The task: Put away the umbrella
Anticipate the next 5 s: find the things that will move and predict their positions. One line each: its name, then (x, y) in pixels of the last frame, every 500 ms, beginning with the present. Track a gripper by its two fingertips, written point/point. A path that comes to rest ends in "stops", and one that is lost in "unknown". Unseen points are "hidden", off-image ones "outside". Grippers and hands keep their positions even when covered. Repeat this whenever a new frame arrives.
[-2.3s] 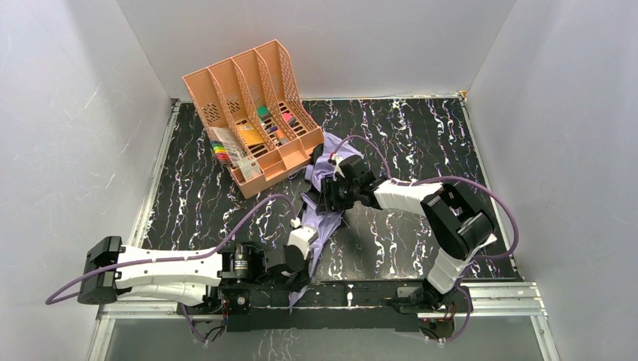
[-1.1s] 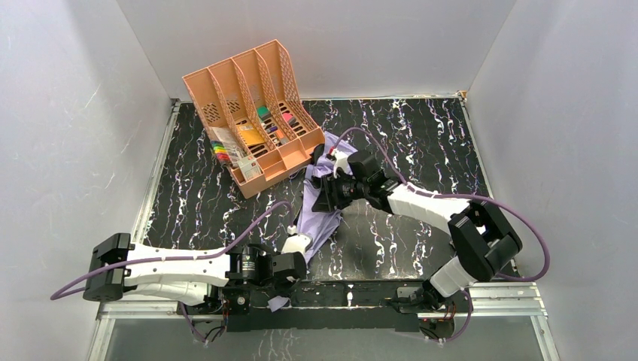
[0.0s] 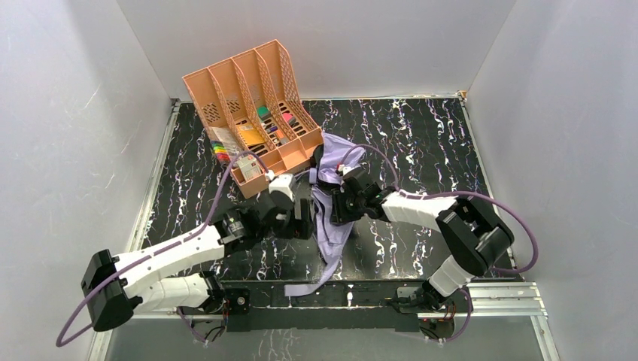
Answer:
robot's left gripper: (290, 224)/(315, 227) (298, 170)/(322, 167) (316, 176)/(335, 170) (317, 180)/(335, 173) (317, 178)/(336, 172) (319, 180)/(337, 174) (326, 177)/(337, 173) (334, 173)/(335, 172) (329, 152)/(344, 147) (321, 175)/(339, 164) (335, 175)/(346, 166)
robot's right gripper: (331, 219)/(338, 218) (344, 229)/(352, 226) (344, 229)/(352, 227) (340, 222)/(352, 219) (355, 183)/(367, 181) (348, 185)/(357, 181) (345, 193)/(353, 191) (343, 195)/(352, 192) (343, 195)/(352, 192) (342, 190)/(354, 187) (345, 187)/(356, 183)

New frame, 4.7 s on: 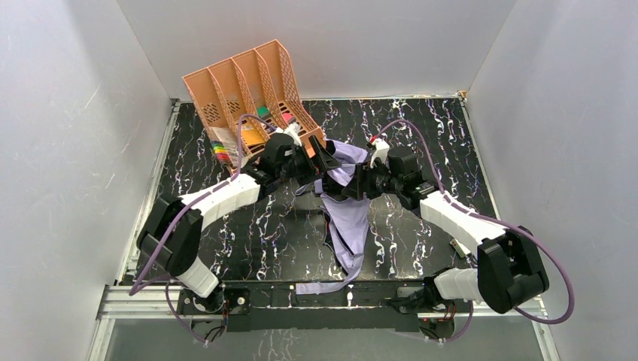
lavender folding umbrella: (343, 204) (343, 204) (343, 204) (343, 204) (344, 202) (345, 205) (346, 211) (345, 218) (344, 222) stops
robot's left gripper: (324, 175)/(341, 164) (335, 174)/(346, 166) (337, 174)/(351, 164) (345, 167)/(346, 166) (351, 158)/(352, 157) (349, 170)/(351, 170) (352, 232)/(354, 233) (348, 256)/(358, 260) (348, 262)/(349, 262) (347, 264)/(350, 266) (342, 263)/(352, 268)
robot's right gripper: (342, 190)/(354, 187) (346, 186)/(356, 183) (351, 192)/(361, 190) (354, 194)/(364, 191) (356, 196)/(366, 194) (361, 196)/(371, 195) (373, 195)/(385, 196) (368, 193)/(380, 193) (353, 201)/(353, 201) (340, 218)/(340, 218) (344, 241)/(344, 241)

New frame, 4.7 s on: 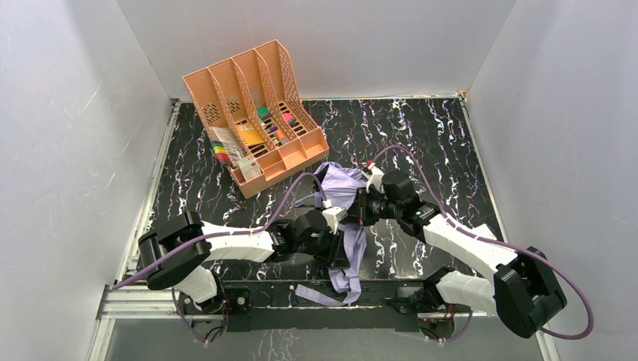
lavender folding umbrella: (343, 223) (342, 223) (341, 223) (340, 222) (340, 222) (340, 222) (340, 222) (330, 211) (326, 208) (331, 210) (334, 211)
robot's left gripper: (347, 264)/(350, 266) (342, 263)/(352, 268) (331, 222)/(350, 230) (308, 181)/(331, 172) (306, 191)/(325, 173) (315, 193)/(325, 180) (324, 171)/(325, 170) (343, 135)/(344, 134) (335, 151)/(336, 150) (338, 200)/(339, 200) (336, 224)/(341, 224)
robot's right gripper: (340, 219)/(340, 219) (344, 242)/(344, 242) (346, 246)/(346, 246) (346, 244)/(346, 244) (346, 244)/(346, 244) (347, 243)/(347, 243) (346, 243)/(346, 243) (333, 229)/(333, 229) (330, 219)/(330, 219) (343, 215)/(346, 215) (363, 211)/(364, 211)

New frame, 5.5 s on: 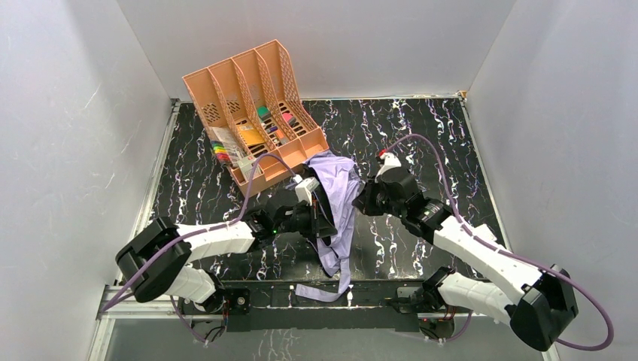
robot's left gripper: (337, 231)/(338, 231) (333, 238)/(334, 238) (330, 244)/(331, 244) (327, 247)/(329, 248) (315, 212)/(332, 215) (304, 159)/(324, 155) (306, 172)/(323, 167) (304, 190)/(313, 188) (301, 185)/(302, 185) (303, 151)/(304, 151) (323, 128)/(326, 127)
robot's right gripper: (353, 201)/(353, 201) (338, 198)/(338, 198) (329, 204)/(329, 204) (334, 232)/(334, 232) (336, 231)/(336, 231) stops

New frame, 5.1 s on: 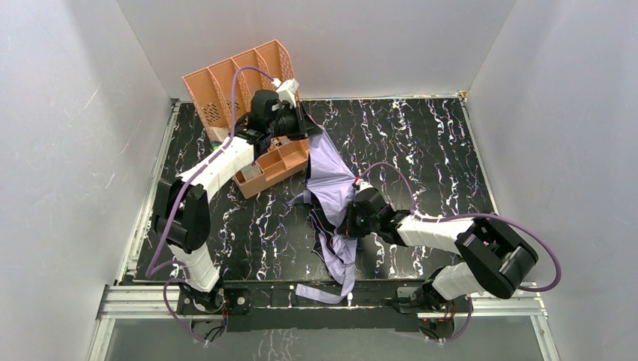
lavender folding umbrella: (331, 209) (331, 209) (331, 209) (331, 209) (331, 209) (328, 205) (324, 203) (328, 217) (329, 229) (326, 243) (323, 248)
robot's left gripper: (321, 130)/(322, 130) (319, 141)/(328, 138) (302, 138)/(321, 132) (318, 143)/(327, 140) (325, 128)/(329, 127) (330, 122)/(331, 122) (337, 127)/(338, 127) (338, 186)/(339, 186) (339, 216)/(340, 216) (329, 244)/(330, 244) (326, 248)/(327, 249)
robot's right gripper: (340, 231)/(340, 231) (340, 231)/(340, 231) (340, 231)/(340, 231) (340, 231)/(340, 231) (339, 231)/(339, 231) (335, 230)/(335, 230) (327, 223)/(327, 223) (333, 224)/(333, 224) (356, 214)/(356, 214) (337, 202)/(337, 202) (327, 229)/(327, 229)

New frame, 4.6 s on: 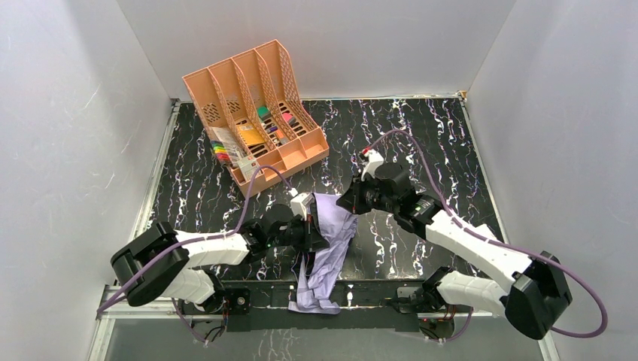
lavender folding umbrella: (325, 246) (323, 248) (324, 249) (333, 227) (332, 221) (338, 223) (345, 225) (348, 225) (350, 224) (354, 222) (355, 223)
robot's left gripper: (329, 244)/(330, 244) (326, 248)/(327, 249) (325, 248)/(327, 249) (306, 202)/(318, 204) (280, 169)/(301, 171) (291, 159)/(313, 164) (316, 152)/(330, 162) (334, 177)/(344, 188) (334, 183)/(342, 193) (329, 179)/(338, 191) (335, 152)/(346, 167)
robot's right gripper: (337, 201)/(337, 201) (327, 228)/(327, 228) (327, 234)/(327, 234) (340, 207)/(340, 207) (337, 207)/(337, 207) (342, 213)/(342, 213) (349, 217)/(349, 217) (354, 218)/(354, 218) (355, 218)/(355, 218) (361, 216)/(361, 216) (362, 216)/(362, 216)

